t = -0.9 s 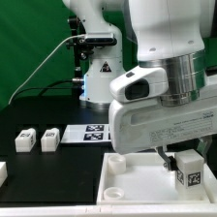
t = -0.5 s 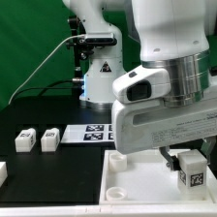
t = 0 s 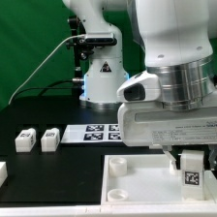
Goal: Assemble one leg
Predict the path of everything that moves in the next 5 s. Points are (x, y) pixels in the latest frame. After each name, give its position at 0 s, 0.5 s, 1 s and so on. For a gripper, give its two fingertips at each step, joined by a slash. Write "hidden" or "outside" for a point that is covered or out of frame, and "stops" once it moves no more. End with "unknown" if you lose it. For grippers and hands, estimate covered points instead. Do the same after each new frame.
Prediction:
white square tabletop: (159, 181) (157, 181) (157, 181) (157, 181) (152, 179) (152, 174) (153, 179) (153, 181) stops
gripper: (184, 168)/(205, 168) (178, 169)/(208, 168) (164, 167)/(207, 159) (167, 172)/(198, 156) (176, 166)/(190, 162) (183, 164)/(184, 164) (184, 164)/(184, 164) (181, 162)/(195, 158) (170, 170)/(195, 154) (178, 171)/(209, 155) (184, 167)/(201, 160)

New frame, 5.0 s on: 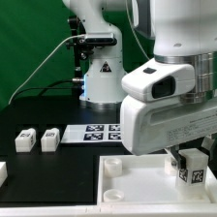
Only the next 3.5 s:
white table leg with tags: (192, 174) (193, 173) (196, 174) (197, 175) (195, 175) (195, 175) (194, 175) (187, 175)
white square tabletop: (154, 181) (157, 181) (160, 180) (160, 180) (159, 181) (159, 181) (157, 181) (151, 180)
gripper: (184, 167)/(201, 160) (182, 165)/(203, 164) (193, 162)/(208, 169) (199, 163)/(203, 173) (183, 160)/(213, 172) (173, 163)/(215, 164) (182, 164)/(212, 163) (182, 162)/(202, 166)

